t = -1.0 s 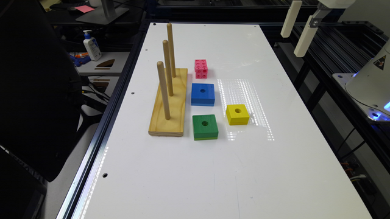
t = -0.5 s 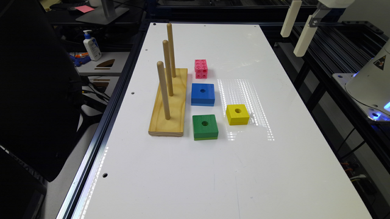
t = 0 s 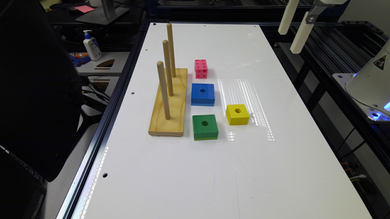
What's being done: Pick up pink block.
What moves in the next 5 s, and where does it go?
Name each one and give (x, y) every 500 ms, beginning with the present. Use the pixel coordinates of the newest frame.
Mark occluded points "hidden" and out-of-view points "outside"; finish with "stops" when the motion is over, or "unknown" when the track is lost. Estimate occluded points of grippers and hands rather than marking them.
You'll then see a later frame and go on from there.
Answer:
gripper: (286, 39) (271, 36) (252, 37) (246, 31) (232, 30) (224, 29) (220, 26) (216, 22) (216, 19) (212, 32) (209, 46)

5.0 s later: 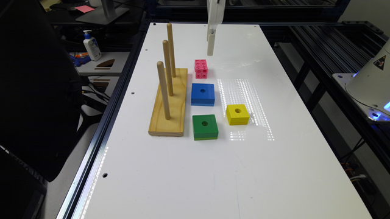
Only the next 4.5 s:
pink block: (201, 69) (201, 69) (201, 69) (201, 69) (201, 69) (201, 69) (201, 69) (200, 69) (201, 55) (204, 35)
gripper: (209, 46) (206, 46) (205, 58) (205, 65) (201, 67) (200, 68) (199, 72) (199, 71) (200, 58) (203, 39)

